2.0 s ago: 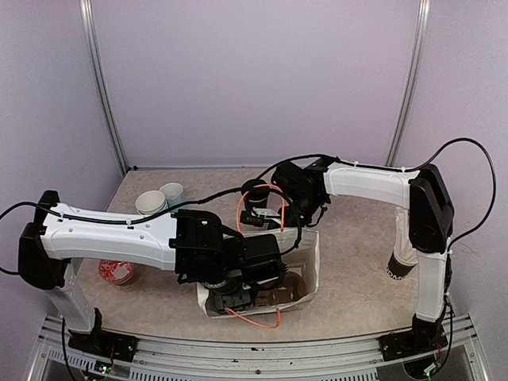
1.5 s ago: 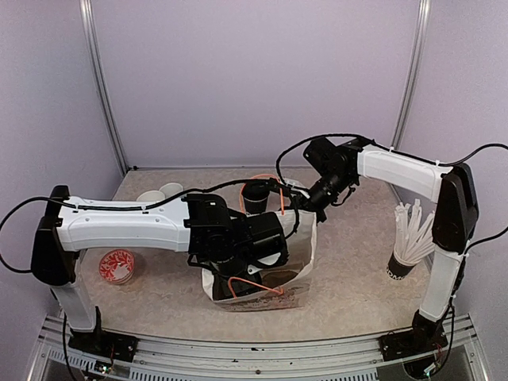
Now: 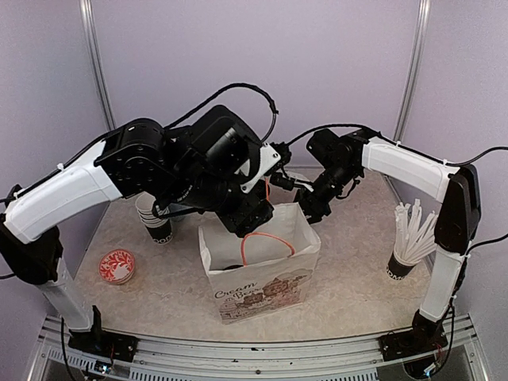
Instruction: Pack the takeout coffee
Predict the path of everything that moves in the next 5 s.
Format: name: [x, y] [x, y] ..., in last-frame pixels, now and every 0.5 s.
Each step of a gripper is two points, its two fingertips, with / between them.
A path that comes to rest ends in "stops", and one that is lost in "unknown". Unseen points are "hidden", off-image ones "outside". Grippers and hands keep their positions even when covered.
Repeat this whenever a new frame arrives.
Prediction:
white paper bag with orange handles: [260, 262] [260, 262] [260, 262] [248, 255] [233, 249] [231, 268] [213, 246] [204, 235] [202, 233] stops
black lidded coffee cup: [236, 283] hidden hidden hidden [207, 252] [203, 274] [194, 262] [190, 256] hidden hidden hidden
black lidded coffee cup: hidden [256, 198] [256, 198] [256, 198] [256, 198] [256, 198] [256, 198] [255, 199] [253, 199] [256, 198] [266, 193]
brown cardboard cup carrier: hidden hidden hidden hidden [218, 243] [219, 264] [214, 256] hidden hidden hidden hidden
robot's left gripper: [247, 191]/[270, 218] [208, 175]/[234, 192] [230, 175]/[240, 178] [239, 164]/[239, 164] [244, 216]/[245, 216] [235, 230]/[235, 230] [199, 185]/[200, 186] [181, 174]/[195, 183] [177, 171]/[194, 181] [176, 170]/[193, 179] [173, 165]/[194, 175]
robot's right gripper: [291, 227]/[291, 220] [291, 226]/[292, 219] [292, 225]/[292, 219] [295, 217]/[296, 212] [294, 220]/[295, 215] [292, 206]/[293, 198] [268, 193]/[277, 173] [255, 200]/[265, 183] [247, 198]/[258, 182] [247, 195]/[256, 183] [256, 188]/[265, 175]

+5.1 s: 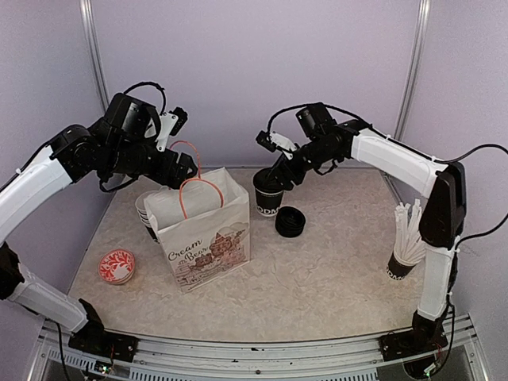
black lidded coffee cup: [268, 192] [286, 241] [297, 274] [296, 277] [296, 277] [295, 277] [295, 277] [296, 278] [297, 278] [297, 276] [293, 242]
robot's left gripper: [167, 158]/[195, 171] [154, 135]/[187, 142] [140, 132]/[174, 130] [148, 138]/[183, 139] [154, 140]/[184, 145] [154, 141]/[184, 146] [154, 142]/[185, 148] [156, 148]/[186, 154] [154, 149]/[186, 156] [149, 155]/[180, 163] [150, 170]/[177, 180]
robot's right gripper: [265, 186]/[274, 172] [300, 247]/[300, 228] [297, 272]/[293, 251] [296, 267]/[289, 236] [298, 265]/[285, 239] [307, 283]/[288, 256] [305, 281]/[287, 255] [305, 285]/[287, 260] [306, 284]/[289, 260] [306, 283]/[291, 261] [303, 245]/[291, 220]

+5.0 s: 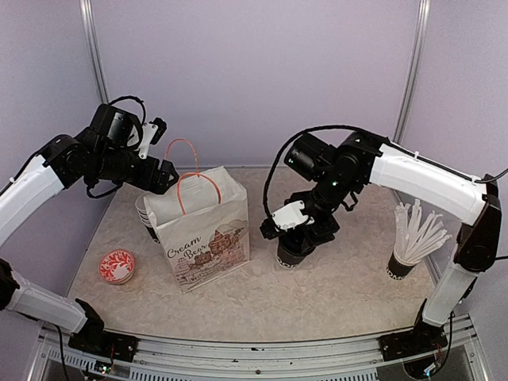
white paper bag with orange handles: [199, 229] [202, 229] [209, 229] [228, 232] [240, 237] [241, 238] [242, 239] [243, 240] [250, 252] [255, 261] [255, 261]
black lidded coffee cup: hidden hidden hidden [215, 249] [223, 249] [222, 251] [222, 253] [222, 254] [227, 260] [230, 265] [230, 265]
black lidded coffee cup: [294, 247] [287, 167] [259, 151] [252, 187] [259, 194] [259, 198] [264, 216] [261, 239] [265, 243] [268, 246] [267, 248]
brown cardboard cup carrier: hidden hidden hidden hidden [236, 242] [237, 245] [240, 249] [240, 251] [243, 251] stops
robot's left gripper: [149, 169]/[177, 179] [183, 184]/[190, 188] [200, 191]/[200, 191] [217, 189]/[217, 189] [234, 196]/[234, 197] [233, 198]/[234, 198] [239, 203]/[239, 204] [237, 196]/[243, 208] [205, 147]/[221, 161] [221, 199]/[236, 205] [232, 216]/[244, 222]
robot's right gripper: [303, 249]/[290, 224] [298, 174]/[293, 143] [275, 161]/[269, 125] [275, 202]/[262, 166] [280, 200]/[267, 165] [282, 210]/[268, 175] [282, 229]/[267, 196] [285, 246]/[268, 215] [298, 268]/[281, 239] [290, 261]/[275, 233] [285, 264]/[269, 237]

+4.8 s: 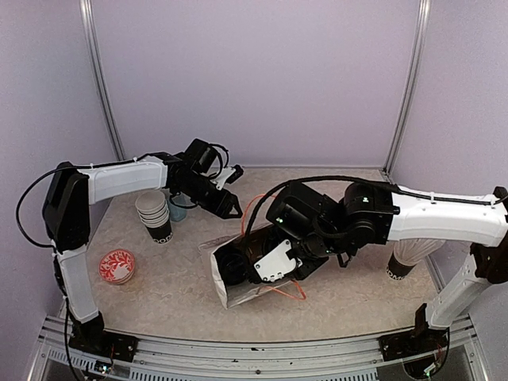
white paper bag with orange handles: [256, 262] [254, 259] [256, 260] [258, 261] [258, 260] [257, 256] [262, 267] [261, 270] [263, 271] [266, 275] [268, 279]
black lidded coffee cup: [231, 266] [229, 264] [231, 266] [232, 268] [233, 268] [233, 266] [236, 284] [238, 290] [240, 292] [242, 294] [245, 296]
robot's left gripper: [228, 210]/[241, 216] [236, 222]/[246, 228] [243, 228]/[253, 234] [245, 230]/[254, 236] [246, 231]/[255, 237] [250, 234]/[259, 240] [260, 251]/[267, 259] [251, 253]/[259, 261] [227, 219]/[239, 225] [220, 205]/[233, 212] [209, 163]/[218, 174]
robot's right gripper: [288, 264]/[273, 237] [282, 260]/[268, 233] [281, 260]/[268, 233] [279, 265]/[266, 239] [278, 266]/[265, 241] [276, 266]/[263, 241] [285, 281]/[270, 257] [288, 291]/[273, 268] [289, 293]/[275, 270] [291, 295]/[276, 273] [292, 296]/[276, 274]

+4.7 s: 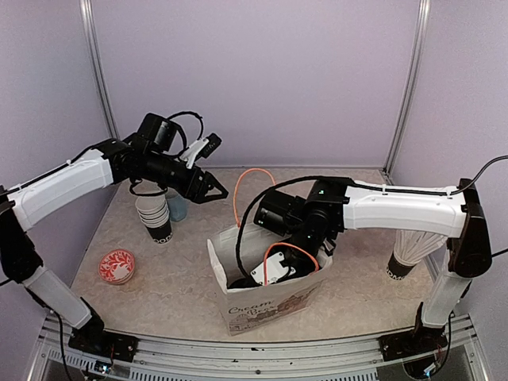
white paper bag with orange handles: [268, 278] [268, 280] [268, 281] [271, 284] [270, 284] [270, 283] [261, 254] [268, 278] [267, 290] [246, 275] [225, 261]
black lidded coffee cup: [244, 295] [245, 296] [247, 297] hidden hidden hidden [237, 270] hidden hidden hidden [207, 270]
black lidded coffee cup: hidden hidden hidden hidden hidden hidden [278, 266] hidden hidden hidden [254, 280]
robot's left gripper: [214, 186]/[226, 194] [218, 169]/[225, 179] [239, 185]/[244, 193] [247, 192]/[248, 193] [242, 178]/[249, 184] [261, 198]/[261, 198] [247, 171]/[247, 171] [252, 185]/[252, 185] [261, 213]/[261, 214] [257, 195]/[257, 195] [235, 175]/[235, 175]
robot's right gripper: [292, 296]/[276, 273] [289, 293]/[272, 269] [288, 293]/[268, 264] [287, 287]/[267, 257] [285, 279]/[266, 248] [286, 278]/[266, 246] [288, 254]/[268, 219] [295, 228]/[278, 186] [326, 178]/[323, 139] [320, 180]/[316, 142] [316, 186]/[312, 150]

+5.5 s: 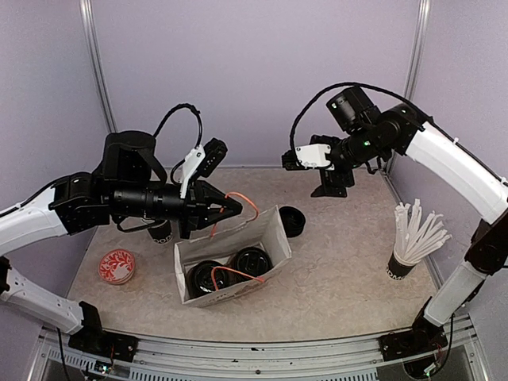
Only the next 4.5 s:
white paper bag with orange handles: [230, 258] [240, 272] [232, 254] [225, 246] stops
robot's left gripper: [240, 208]/[240, 208] [246, 232]/[246, 232] [222, 176]/[222, 176] [209, 167]/[218, 173] [185, 126]/[206, 139] [296, 147]/[315, 169] [284, 151]/[306, 174] [280, 157]/[301, 180] stops
robot's right gripper: [313, 195]/[309, 159] [311, 207]/[305, 170] [301, 214]/[301, 192] [290, 218]/[293, 204] [319, 185]/[323, 168] [369, 177]/[373, 160] [406, 189]/[411, 178] [413, 196]/[419, 190] [413, 205]/[418, 201] [414, 198]/[415, 198]

